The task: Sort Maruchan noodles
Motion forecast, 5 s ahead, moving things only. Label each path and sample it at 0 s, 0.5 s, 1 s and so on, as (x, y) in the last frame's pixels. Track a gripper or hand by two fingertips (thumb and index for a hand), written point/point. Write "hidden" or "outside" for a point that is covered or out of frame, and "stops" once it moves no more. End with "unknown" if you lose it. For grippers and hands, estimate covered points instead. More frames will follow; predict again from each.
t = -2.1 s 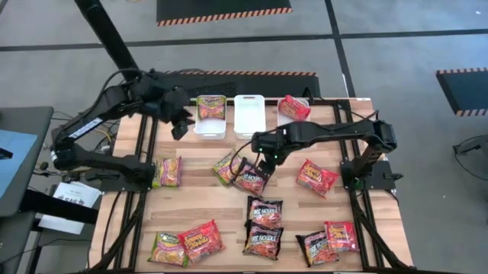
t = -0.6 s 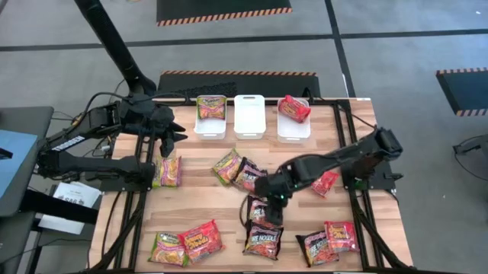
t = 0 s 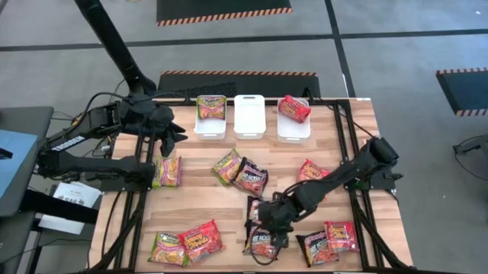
black Fire Noodle packet: (263, 241) (263, 241) (264, 241) (265, 239) (258, 204) (252, 163) (249, 117) (247, 85) (248, 84) (249, 90) (250, 95)
human hand: outside outside outside outside outside (452, 38)/(449, 48) (474, 123)/(470, 132) (268, 271)/(270, 260) (278, 263)/(274, 247) stops
robot's left gripper: (186, 131)/(188, 136) (185, 131)/(187, 136) (185, 131)/(187, 137) (184, 129)/(186, 134) (183, 130)/(186, 135) (182, 131)/(184, 136) (182, 131)/(184, 136) (180, 126)/(183, 131) stops
robot's right gripper: (269, 236)/(270, 222) (266, 237)/(268, 224) (266, 238)/(268, 231) (265, 237)/(265, 237) (259, 204)/(259, 203) (249, 155)/(249, 154) (250, 117)/(250, 116) (247, 85)/(247, 84) (249, 83)/(249, 83) (251, 93)/(251, 93) (251, 96)/(251, 96)

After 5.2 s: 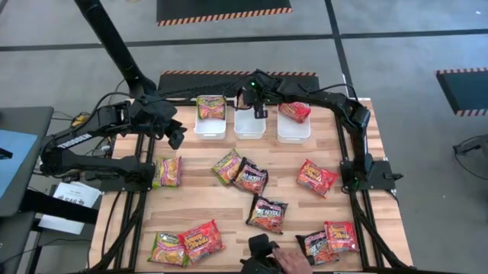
black Fire Noodle packet: (250, 97) (251, 98) (249, 107) stops
robot's left gripper: (183, 124)/(187, 128) (183, 124)/(187, 128) (183, 124)/(187, 128) (183, 126)/(187, 130) (185, 133)/(187, 138) (186, 149)/(187, 155) (183, 168)/(182, 174) (172, 190)/(171, 196) (181, 197)/(180, 208) (196, 212)/(195, 223) (196, 219)/(197, 228)
robot's right gripper: (251, 97)/(251, 97) (252, 100)/(252, 97) (254, 95)/(254, 88) (264, 102)/(266, 95) (265, 138)/(268, 132) (262, 174)/(265, 168) (269, 204)/(273, 197) (271, 213)/(275, 205) (274, 216)/(278, 208) (286, 225)/(289, 216) (291, 231)/(294, 223)

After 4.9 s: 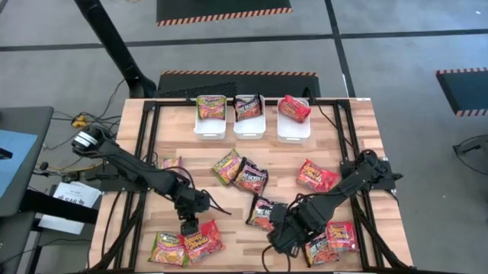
red Saucy Noods packet: (201, 241) (201, 241) (202, 241) (203, 241) (205, 241) (209, 239) (217, 230) (220, 221) (221, 218) stops
robot's left gripper: (195, 219)/(196, 229) (193, 226)/(195, 234) (192, 231)/(194, 239) (194, 231)/(197, 238) (198, 234)/(198, 234) (205, 230)/(205, 230) (214, 219)/(214, 219) (217, 211)/(217, 211) (219, 206)/(219, 206) stops
robot's right gripper: (292, 231)/(295, 222) (290, 231)/(293, 223) (289, 230)/(292, 221) (287, 227)/(290, 218) (286, 224)/(289, 215) (282, 218)/(285, 211) (269, 227)/(269, 220) (262, 219)/(261, 212) (254, 213)/(254, 202) (250, 218)/(250, 209) (241, 215)/(242, 207)

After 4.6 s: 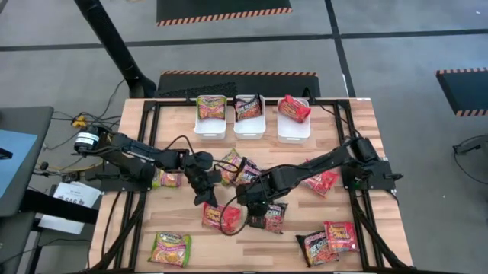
black Fire Noodle packet: (267, 214) (267, 214) (267, 214) (267, 214) (267, 214) (267, 214) (267, 214) (271, 212) (277, 209) stops
red Saucy Noods packet: (221, 217) (221, 217) (221, 217) (221, 217) (223, 216) (227, 212) (230, 212) (234, 211) (248, 192) (267, 151) (286, 123)
robot's left gripper: (218, 206)/(218, 206) (218, 206)/(218, 206) (218, 206)/(218, 206) (218, 206)/(218, 206) (220, 205)/(220, 205) (224, 204)/(224, 204) (225, 202)/(225, 202) (229, 198)/(228, 200) (237, 178)/(235, 180) (245, 154)/(243, 156) (246, 139)/(245, 141)
robot's right gripper: (249, 217)/(249, 208) (238, 214)/(238, 206) (234, 213)/(235, 205) (232, 215)/(234, 206) (230, 215)/(233, 206) (233, 212)/(236, 205) (234, 210)/(235, 209) (238, 214)/(238, 213) (253, 196)/(254, 195) (276, 150)/(276, 150) (292, 122)/(292, 121)

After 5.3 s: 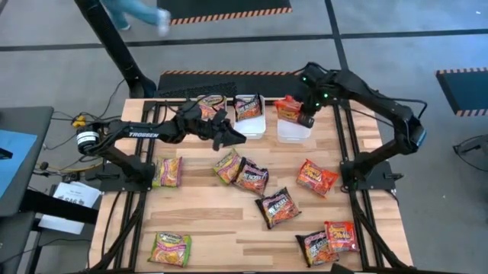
robot's left gripper: (246, 137)/(245, 140) (246, 135)/(246, 137) (246, 136)/(246, 138) (245, 139)/(245, 141) (245, 138)/(245, 141) (244, 141)/(243, 143) (241, 143)/(239, 144) (224, 148)/(223, 150) (214, 167)/(214, 171) (223, 168)/(221, 174) (239, 154)/(238, 161)
robot's right gripper: (299, 113)/(299, 112) (300, 111)/(300, 110) (297, 114)/(297, 113) (296, 117)/(297, 115) (300, 112)/(304, 106) (303, 110)/(306, 104) (300, 113)/(304, 107) (297, 131)/(302, 123) (292, 154)/(299, 147) (293, 175)/(300, 168) (295, 187)/(303, 179)

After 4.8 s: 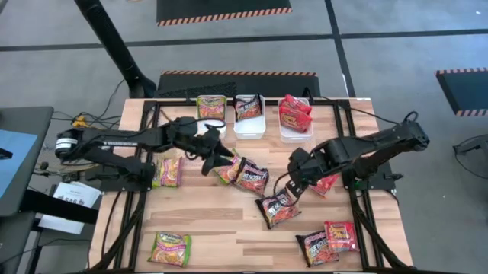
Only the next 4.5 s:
robot's left gripper: (234, 156)/(234, 162) (245, 153)/(244, 160) (252, 157)/(250, 164) (257, 159)/(256, 166) (257, 161)/(255, 168) (254, 166)/(253, 173) (252, 172)/(251, 177) (252, 180)/(252, 180) (252, 180)/(252, 180) (259, 167)/(259, 167)
robot's right gripper: (294, 184)/(302, 177) (295, 186)/(303, 179) (295, 185)/(303, 178) (295, 185)/(303, 177) (295, 185)/(303, 177) (295, 185)/(303, 177) (295, 184)/(302, 176) (294, 181)/(302, 174) (291, 171)/(299, 165) (291, 156)/(300, 150)

